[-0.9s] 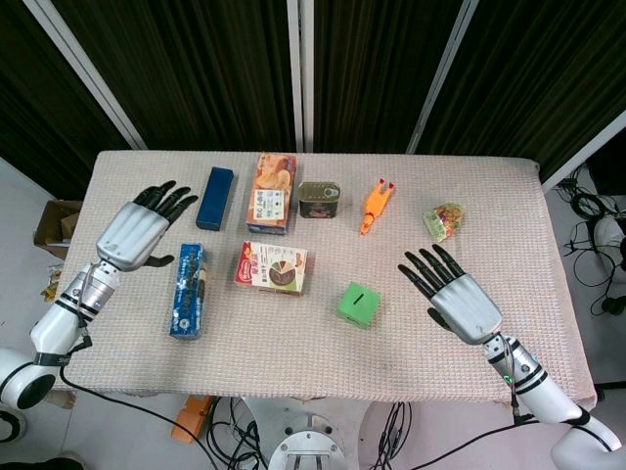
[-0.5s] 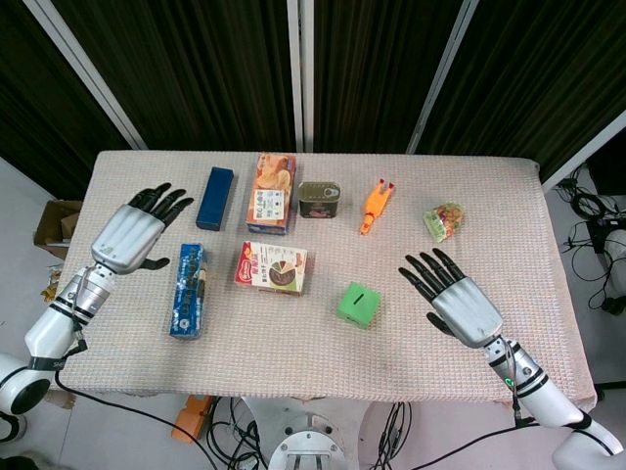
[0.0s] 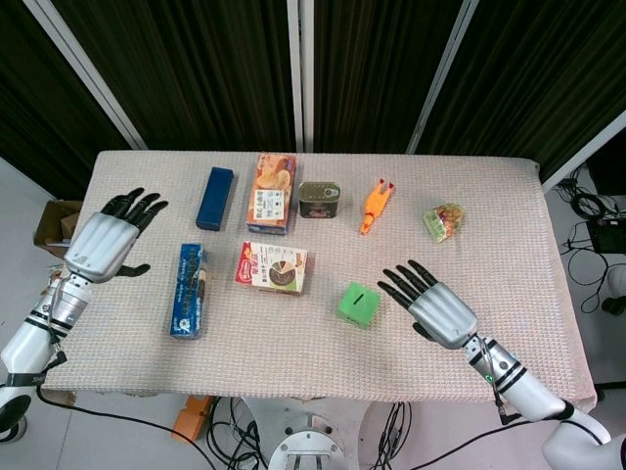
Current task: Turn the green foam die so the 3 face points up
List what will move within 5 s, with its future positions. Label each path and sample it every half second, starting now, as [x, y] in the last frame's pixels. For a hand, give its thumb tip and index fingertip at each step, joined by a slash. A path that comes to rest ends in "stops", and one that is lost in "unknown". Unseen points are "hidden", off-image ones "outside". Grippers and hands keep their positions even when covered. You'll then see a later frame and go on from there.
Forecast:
green foam die: [359, 305] [359, 305] [358, 305] [352, 305] [367, 291] [380, 293] [386, 297] stops
left robot hand: [149, 267]/[167, 204] [134, 265]/[149, 200] [130, 265]/[144, 201] [118, 273]/[128, 208] [105, 301]/[100, 234] [105, 312]/[98, 248] [107, 311]/[101, 247] [105, 313]/[99, 247] [104, 313]/[97, 248] stops
right robot hand: [414, 325]/[379, 283] [370, 313]/[337, 287] [358, 319]/[327, 295] [360, 318]/[324, 286] [377, 309]/[367, 268] [389, 309]/[383, 273] [391, 323]/[387, 266] [402, 317]/[388, 257] [405, 318]/[383, 257] [384, 326]/[360, 267] [381, 316]/[361, 260]

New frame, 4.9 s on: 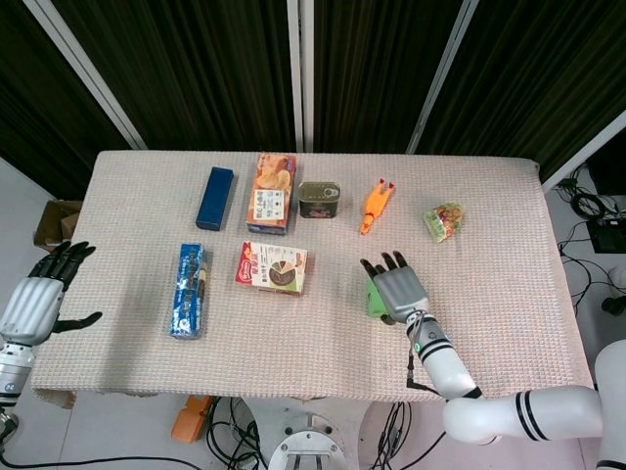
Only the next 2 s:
green foam die: [385, 297] [382, 294] [350, 276] [365, 295] [371, 304]
right robot hand: [381, 317]/[361, 261] [379, 310]/[359, 255] [354, 294]/[359, 255] [376, 309]/[376, 271] [381, 318]/[379, 281]

